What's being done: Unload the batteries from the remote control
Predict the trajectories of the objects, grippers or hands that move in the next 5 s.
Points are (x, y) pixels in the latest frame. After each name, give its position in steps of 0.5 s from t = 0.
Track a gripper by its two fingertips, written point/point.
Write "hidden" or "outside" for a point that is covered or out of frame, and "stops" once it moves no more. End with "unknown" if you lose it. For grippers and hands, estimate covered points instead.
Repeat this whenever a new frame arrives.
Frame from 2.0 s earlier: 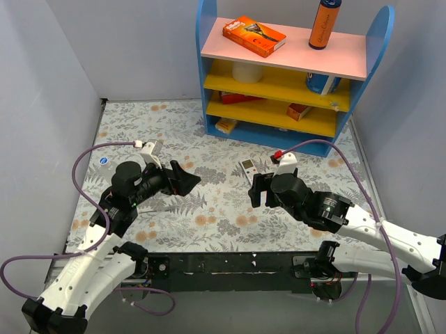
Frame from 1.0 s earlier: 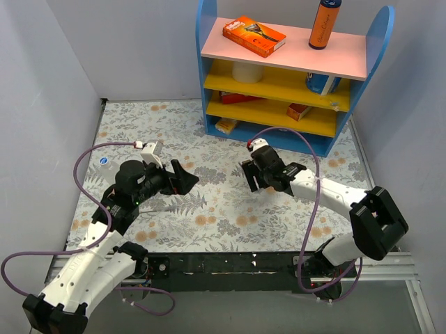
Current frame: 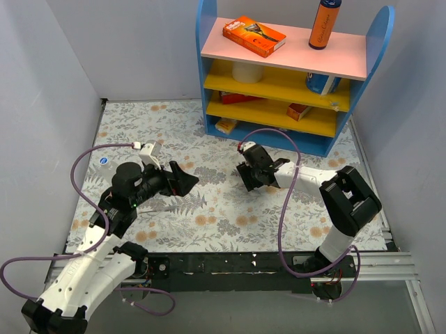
white remote control: hidden (249, 181) (241, 186) (231, 191) (228, 194) (227, 192) (226, 185) (224, 183) (224, 184) (225, 184) (221, 184)
robot's left gripper: (178, 175)/(198, 177) (179, 176)/(199, 177) (187, 179)/(205, 177) (202, 178)/(216, 174) (202, 176)/(215, 180) (210, 172)/(217, 188) (213, 168)/(216, 181) (219, 170)/(217, 177) (220, 171)/(219, 173) (221, 173)/(223, 172) (213, 172)/(221, 169)
robot's right gripper: (249, 184)/(262, 177) (254, 191)/(264, 186) (246, 202)/(255, 197) (239, 207)/(244, 201) (237, 210)/(241, 205) (236, 210)/(239, 206) (238, 202)/(239, 195) (235, 201)/(236, 195) (234, 201)/(234, 196) (235, 203)/(239, 197) (239, 203)/(248, 197)

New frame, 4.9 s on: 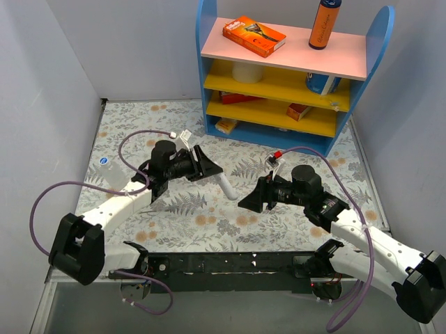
white remote control: (224, 182) (204, 199) (208, 207) (215, 209) stops
white battery cover: (228, 189) (206, 207) (208, 216) (217, 217) (217, 217) (217, 217) (217, 217) (217, 217) hidden hidden hidden
robot's left gripper: (215, 172)/(222, 169) (197, 188)/(208, 186) (204, 197)/(215, 195) (210, 193)/(224, 191) (201, 189)/(216, 186) (204, 196)/(213, 194) (206, 197)/(212, 196) stops
robot's right gripper: (238, 203)/(247, 197) (242, 203)/(251, 198) (243, 204)/(254, 198) (245, 206)/(257, 200) (230, 214)/(237, 200) (226, 217)/(227, 203) (224, 220)/(224, 208) (220, 224)/(220, 213) (216, 222)/(216, 212) stops

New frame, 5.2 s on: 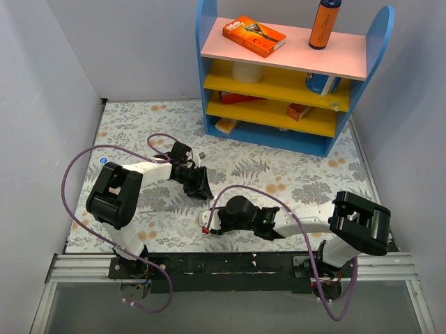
thin clear-handled screwdriver: (156, 211) (156, 211) (156, 211) (156, 211) (156, 211) (156, 211) (156, 211) (156, 211) (162, 208) (176, 203) (185, 202)
robot's left gripper: (207, 199)/(213, 197) (207, 199)/(213, 197) (207, 199)/(213, 198) (205, 196)/(212, 195) (181, 183)/(193, 178) (158, 196)/(166, 184) (158, 214)/(165, 201) (160, 216)/(166, 206) (165, 220)/(166, 217) (179, 205)/(180, 202) (185, 203)/(186, 200)
robot's right gripper: (213, 220)/(212, 212) (211, 216)/(211, 208) (225, 214)/(226, 207) (226, 214)/(230, 207) (222, 212)/(228, 206) (224, 213)/(230, 207) (226, 214)/(232, 208) (225, 216)/(231, 211) (221, 214)/(226, 208) (208, 217)/(212, 207) (193, 215)/(197, 206)

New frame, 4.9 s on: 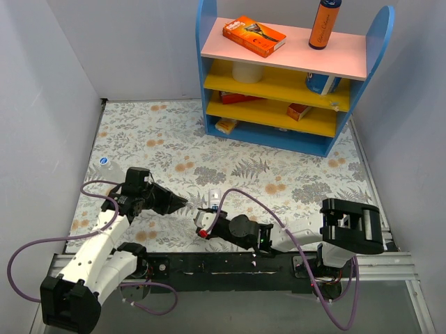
thin clear-handled screwdriver: (185, 202) (185, 201) (186, 202) (189, 201) hidden hidden hidden hidden (222, 198) (219, 197) (217, 197)
robot's left gripper: (185, 203)/(186, 200) (186, 203)/(187, 200) (186, 205)/(187, 201) (184, 214)/(193, 191) (182, 194)/(199, 178) (192, 195)/(204, 186) (198, 203)/(207, 196) (201, 203)/(208, 197) (201, 204)/(208, 198) stops
robot's right gripper: (194, 217)/(197, 208) (190, 210)/(193, 203) (188, 207)/(188, 206) (197, 207)/(197, 207) (222, 209)/(222, 209) (233, 212)/(233, 212) (224, 200)/(224, 200) (225, 199)/(225, 199) (223, 198)/(223, 198) stops

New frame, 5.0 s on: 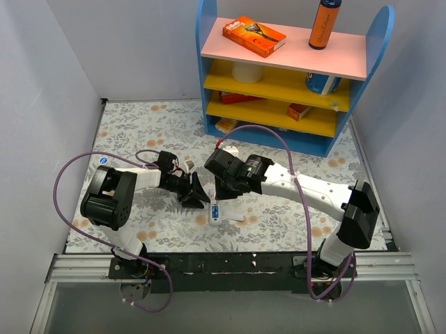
thin clear-handled screwdriver: (217, 197) (214, 195) (216, 195) (221, 196) (212, 198) (209, 200) (213, 198) (220, 196) (225, 194) (225, 192) (223, 199)
robot's left gripper: (204, 206)/(210, 201) (204, 206)/(210, 201) (209, 206)/(214, 202) (209, 206)/(212, 203) (209, 206)/(212, 203) (209, 206)/(212, 203) (209, 206)/(212, 203) (208, 206)/(212, 203) (200, 202)/(207, 197) (196, 198)/(203, 193) (196, 199)/(203, 194)
robot's right gripper: (219, 197)/(219, 197) (215, 193)/(215, 193) (211, 191)/(211, 191) (223, 194)/(223, 194) (209, 197)/(209, 197) (209, 201)/(209, 201) (220, 203)/(220, 203) (224, 202)/(224, 202) (227, 189)/(227, 189) (229, 189)/(229, 189) (224, 197)/(224, 197)

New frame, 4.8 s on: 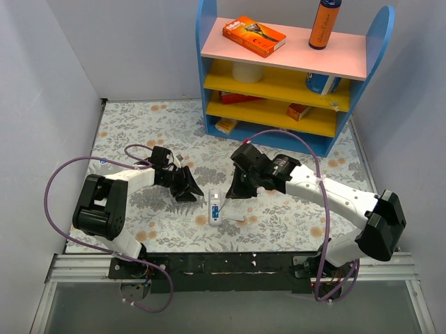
robot's left gripper: (196, 199)/(203, 194) (196, 198)/(203, 194) (197, 199)/(203, 194) (197, 200)/(204, 195) (198, 201)/(204, 196) (199, 203)/(205, 198) (203, 202)/(210, 197) (207, 203)/(213, 198) stops
robot's right gripper: (229, 196)/(229, 196) (222, 198)/(222, 198) (223, 197)/(223, 197) (220, 202)/(220, 202) (226, 210)/(226, 210) (225, 208)/(225, 208) (224, 211)/(224, 211) (223, 214)/(223, 214) (211, 216)/(211, 216) (212, 212)/(212, 212) (216, 201)/(216, 201)

